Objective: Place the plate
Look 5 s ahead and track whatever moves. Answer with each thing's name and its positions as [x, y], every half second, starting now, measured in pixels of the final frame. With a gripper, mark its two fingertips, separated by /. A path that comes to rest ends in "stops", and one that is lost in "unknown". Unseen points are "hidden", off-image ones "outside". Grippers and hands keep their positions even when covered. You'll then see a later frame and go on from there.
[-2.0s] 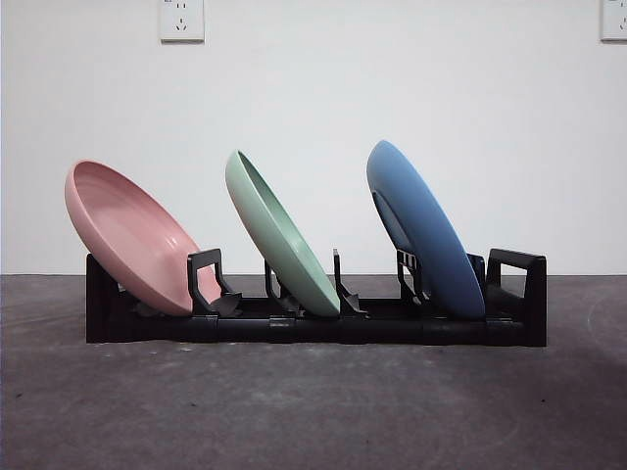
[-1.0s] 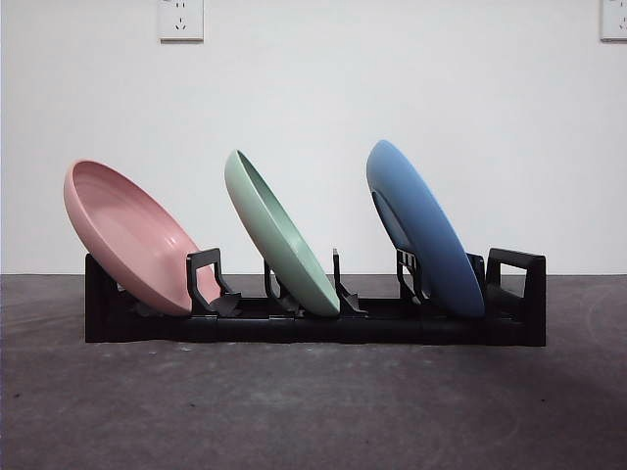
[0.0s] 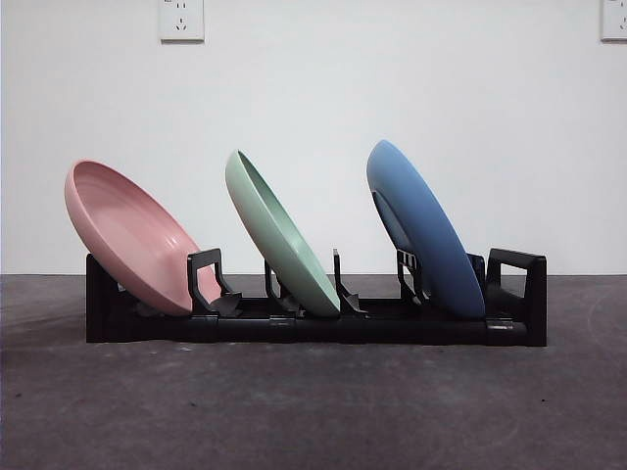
blue plate: [426, 230] [426, 230] [426, 230] [426, 230] [425, 229] [419, 201] [435, 73] [574, 11] [582, 121] [429, 324] [315, 372]
right gripper: outside [572, 48]/[622, 78] [459, 35]/[506, 67] [377, 87]/[422, 112] [362, 142]/[398, 156] [368, 128]/[380, 126] [361, 3]/[370, 0] outside [571, 69]/[586, 64] [399, 331]/[410, 317] [328, 420]/[310, 411]

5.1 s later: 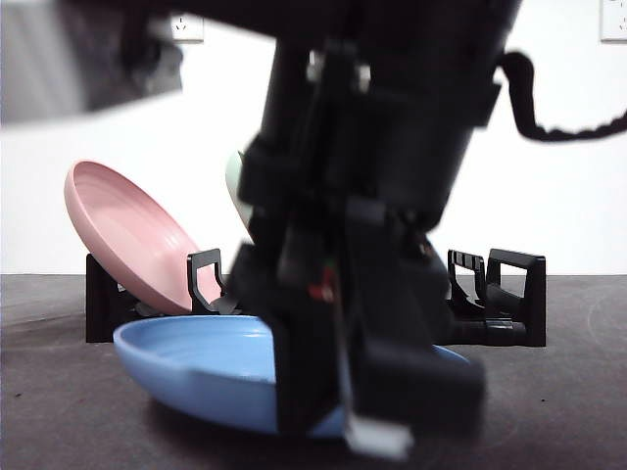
blue plate: [294, 376] [291, 394] stops
pink plate: [142, 238] [142, 238] [142, 238] [142, 238] [142, 238] [140, 238] [132, 229] [96, 165] [76, 130] [52, 106] [65, 97]
left gripper: outside outside outside [17, 87]/[58, 79] [51, 155]/[102, 150] [64, 171]/[100, 171] [67, 166]/[79, 169] [26, 104]/[39, 109] [8, 71]/[21, 76] outside outside
right gripper: [318, 431]/[294, 423] [165, 297]/[184, 286] [340, 22]/[360, 39] [461, 34]/[506, 54] [468, 33]/[513, 54] [473, 38]/[518, 60] [480, 45]/[526, 68] stops

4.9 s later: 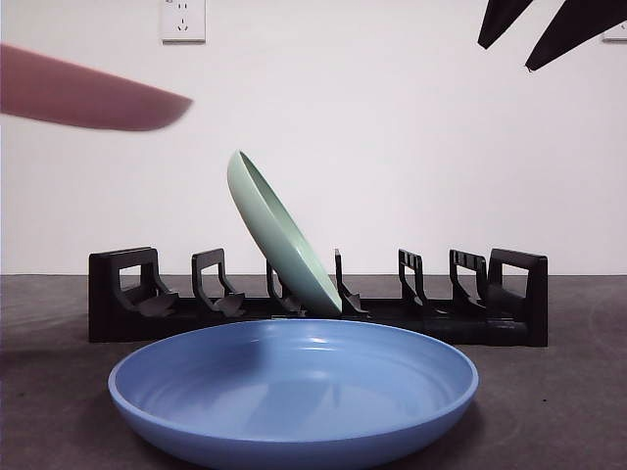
pink plate: [57, 84] [97, 149] [174, 232] [255, 328] [284, 365] [285, 371] stops
green plate: [281, 235] [281, 235] [281, 235] [281, 235] [281, 235] [281, 235] [281, 235] [281, 235] [281, 237] [299, 143] [279, 79]
left gripper: outside outside [17, 182]/[22, 181] [90, 274]/[113, 280] [100, 324]/[139, 325] [69, 325]/[147, 305] outside outside outside outside outside
right gripper: [482, 47]/[529, 70] [482, 47]/[529, 70] [482, 47]/[529, 70] [483, 48]/[530, 71] [484, 49]/[531, 72] [475, 46]/[522, 75] [391, 63]/[440, 98] [233, 109]/[283, 141] [221, 156]/[240, 160] [236, 73]/[249, 70] [232, 44]/[245, 41]

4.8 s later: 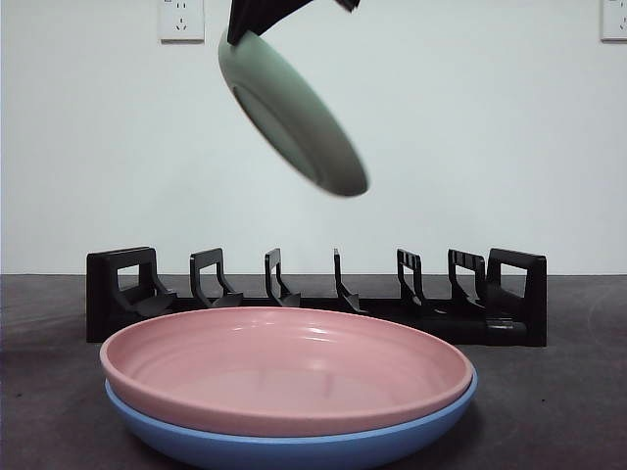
green plate: [293, 113] [262, 37] [299, 25] [461, 96] [481, 181] [317, 235] [272, 290] [282, 331] [292, 352] stops
right gripper: [232, 44]/[245, 41] outside outside [602, 104]/[609, 90] [577, 176]/[572, 159] [381, 230]/[375, 210] [304, 293]/[303, 273] [254, 270]/[266, 254] [310, 195]/[334, 188] [460, 126]/[477, 128] [493, 117]/[500, 121]

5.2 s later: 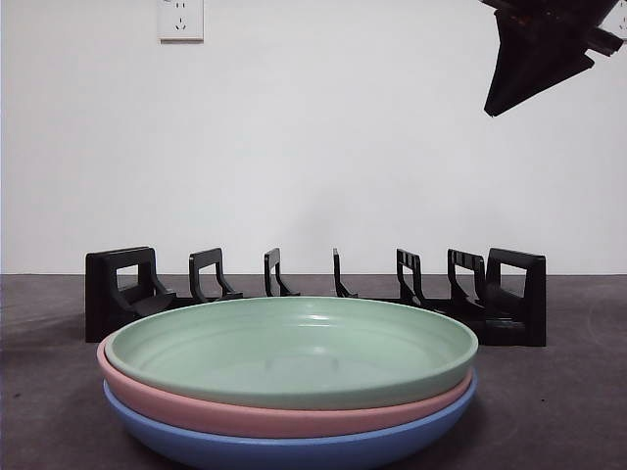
right gripper: [487, 112]/[494, 117] [476, 95]/[482, 100] [472, 88]/[478, 93] [473, 77]/[478, 82] [542, 31]/[547, 35] outside outside outside outside outside outside

